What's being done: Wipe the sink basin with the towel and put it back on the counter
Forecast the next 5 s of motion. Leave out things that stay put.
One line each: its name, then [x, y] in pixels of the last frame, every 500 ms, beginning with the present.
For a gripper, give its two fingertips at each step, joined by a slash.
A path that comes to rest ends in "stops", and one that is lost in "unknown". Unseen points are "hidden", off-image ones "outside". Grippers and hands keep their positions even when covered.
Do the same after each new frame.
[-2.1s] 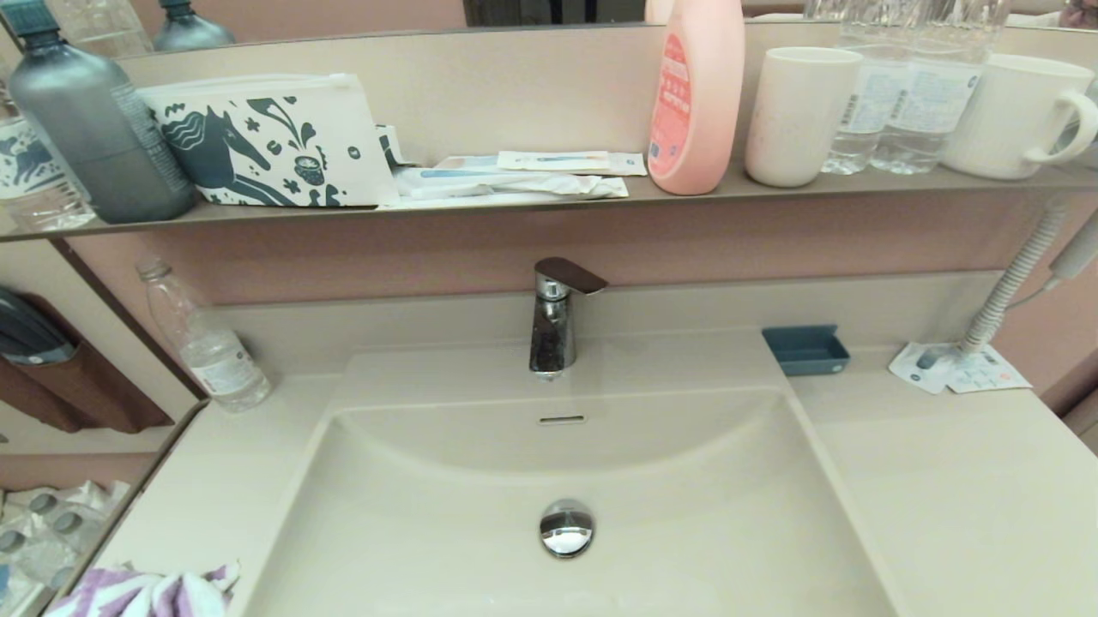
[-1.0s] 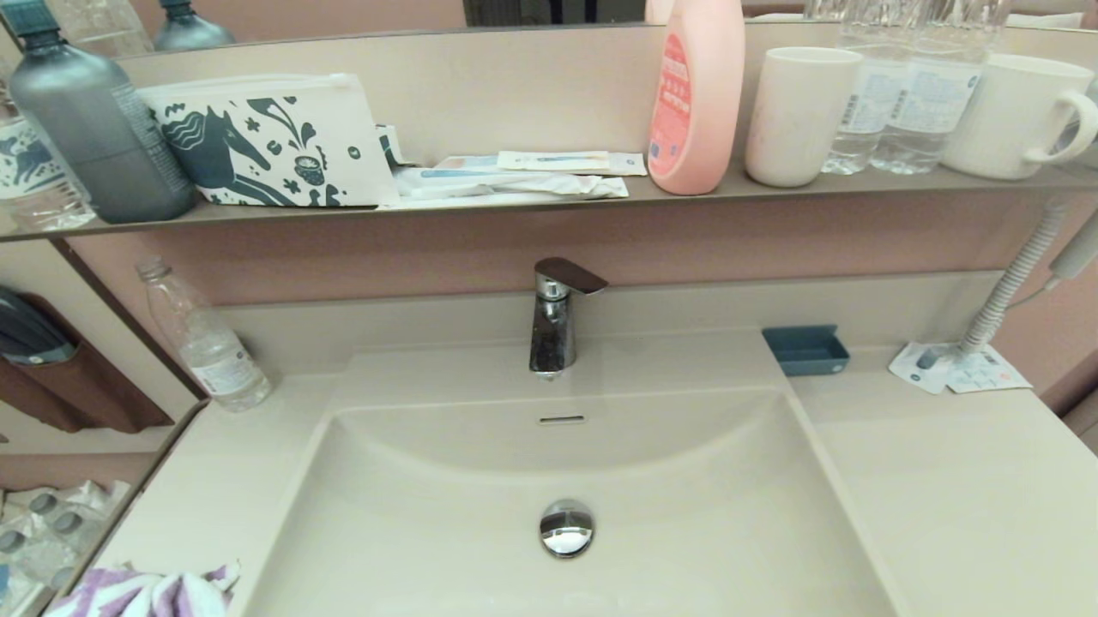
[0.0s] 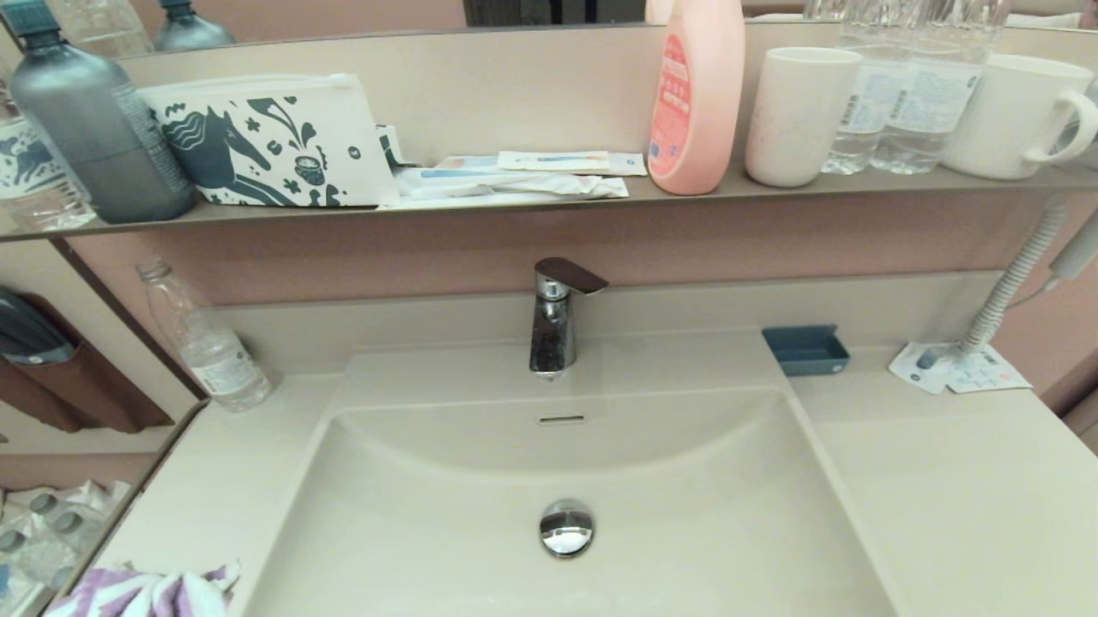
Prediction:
robot's right gripper: outside outside [773, 342]/[774, 342] [637, 346]/[639, 345] [577, 312]/[578, 311] [556, 284]/[557, 284] [557, 260]/[558, 260] [573, 301]/[575, 300] [547, 274]/[549, 274] [532, 223]/[533, 222] [561, 216]/[563, 215]

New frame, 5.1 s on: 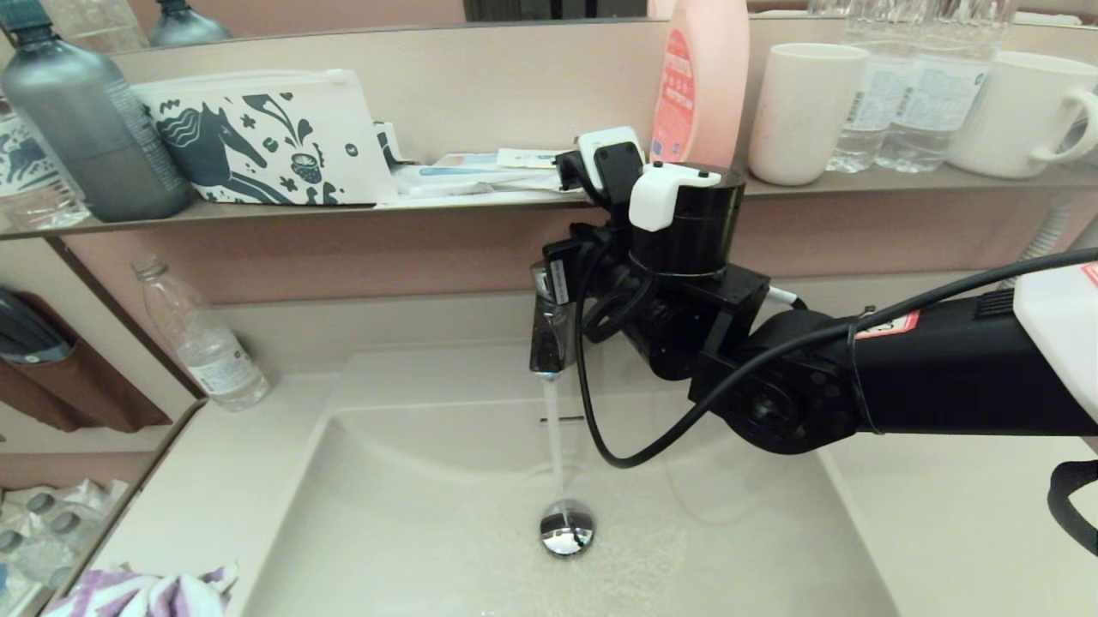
robot's right gripper: [563, 219]/[564, 219] [564, 245]/[565, 244] [572, 269]/[573, 268] [592, 266]/[594, 266] [756, 271]/[758, 271] outside outside outside outside outside outside

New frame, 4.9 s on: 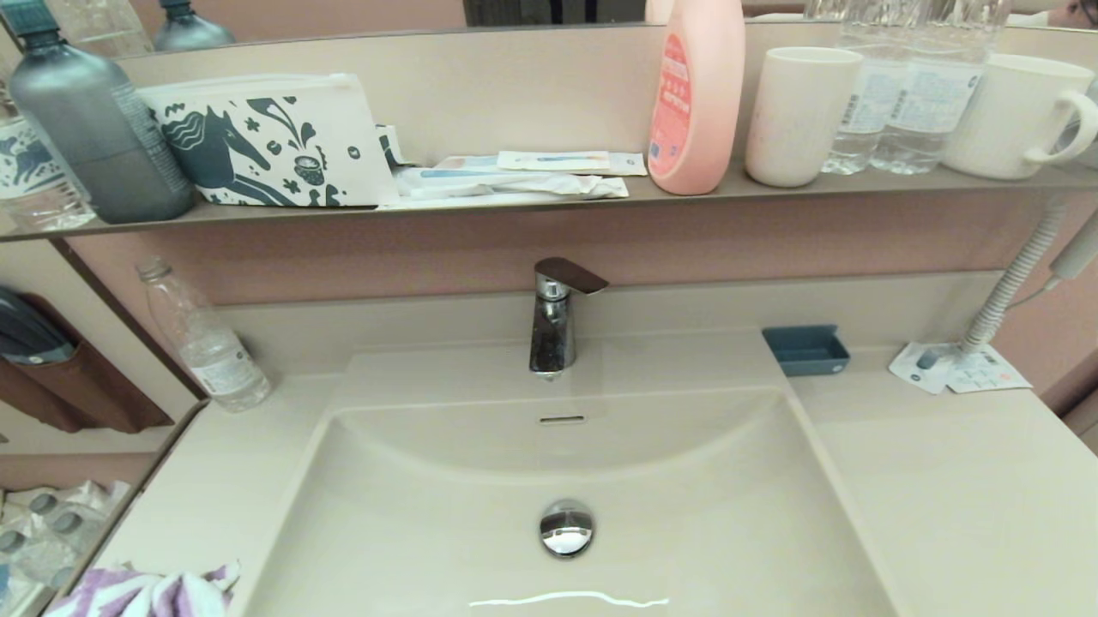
robot's left gripper: outside outside outside outside outside outside outside [47, 586]/[50, 586] outside outside outside

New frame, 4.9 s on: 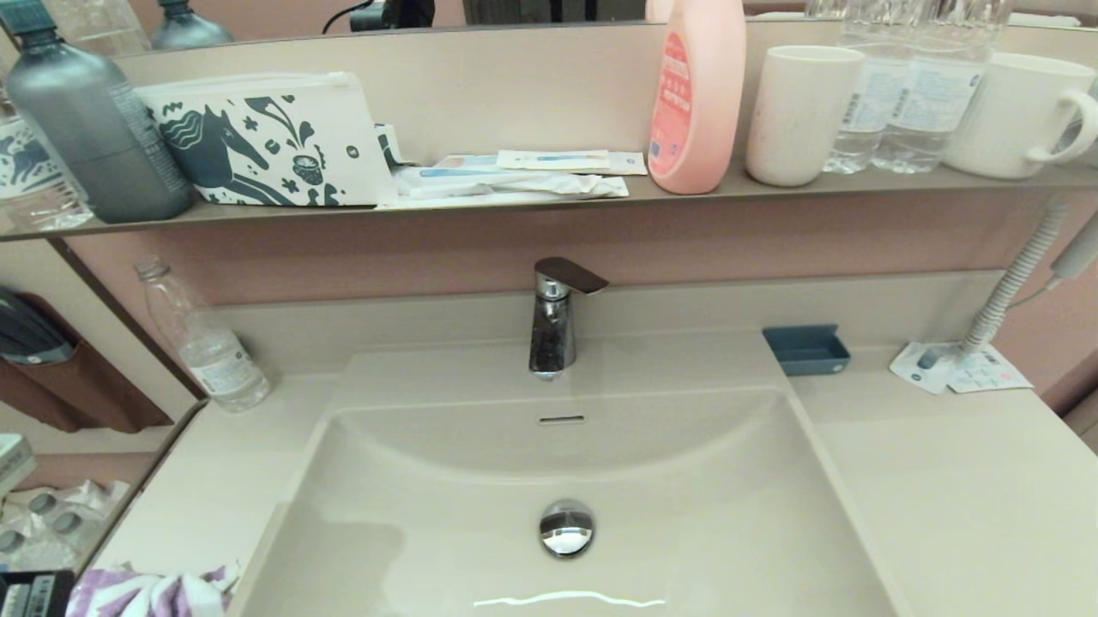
purple and white striped towel: [148, 602] [148, 602] [148, 602] [148, 602] [151, 605] [145, 606] [111, 604] [81, 572] [146, 504] [261, 497] [341, 481]
robot's left gripper: outside outside/[91, 615] outside outside outside outside outside outside [68, 487]/[96, 477] [211, 469]/[232, 460] [313, 459]/[329, 454]

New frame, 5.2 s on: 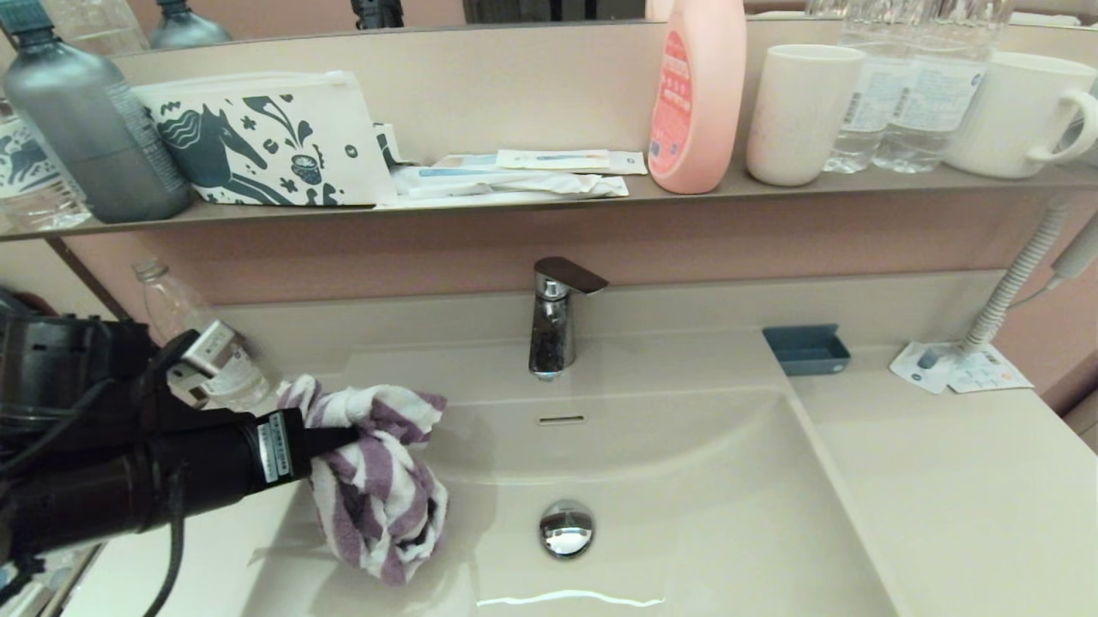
purple and white striped towel: [372, 475] [384, 481] [404, 494] [426, 506] [459, 510] [499, 515] [547, 514] [596, 511] [642, 514] [665, 554] [660, 594]
robot's left gripper: [338, 443]/[353, 438] [347, 458]/[362, 455] [368, 473]/[382, 471] [407, 494]/[420, 491] [437, 489]/[450, 487] [491, 484]/[504, 483] [543, 487]/[556, 487] [607, 486]/[620, 486] [662, 497]/[677, 498] [675, 546]/[690, 547] [671, 610]/[688, 611]

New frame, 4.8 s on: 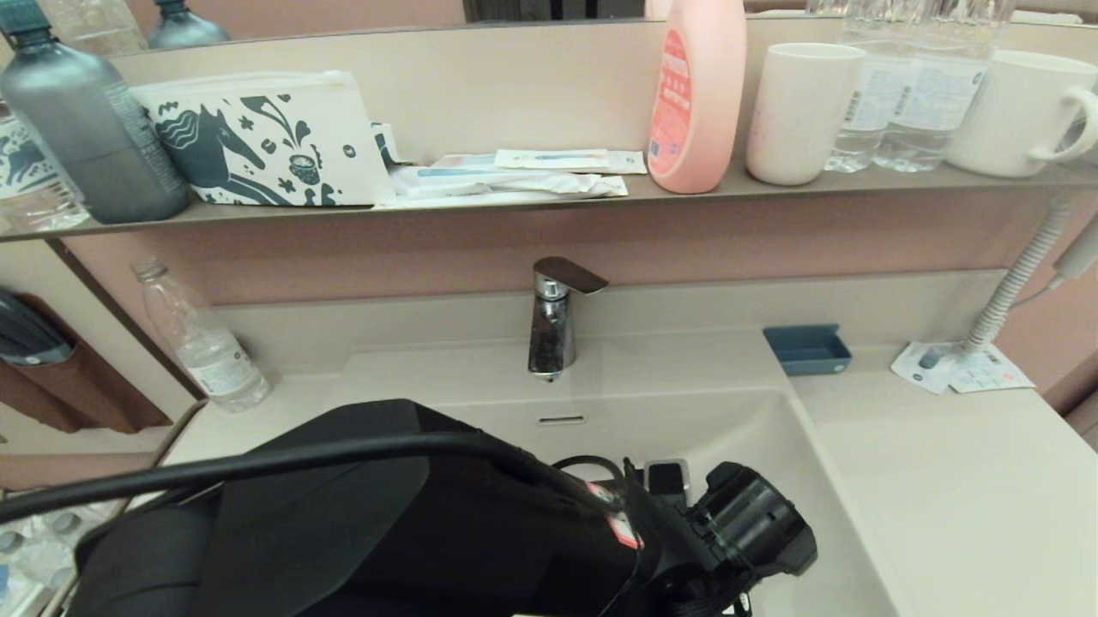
purple and white striped towel: [669, 586] [647, 607] [567, 608] [488, 605] [470, 580] [453, 555] [463, 530] [498, 518] [524, 512] [526, 525] [527, 533]
robot's left gripper: [681, 579]/[697, 580] outside outside outside outside [446, 545]/[457, 547] [474, 488]/[484, 489] [520, 472]/[530, 471] [564, 466]/[575, 465] [572, 485]/[584, 485] [533, 521]/[543, 521]

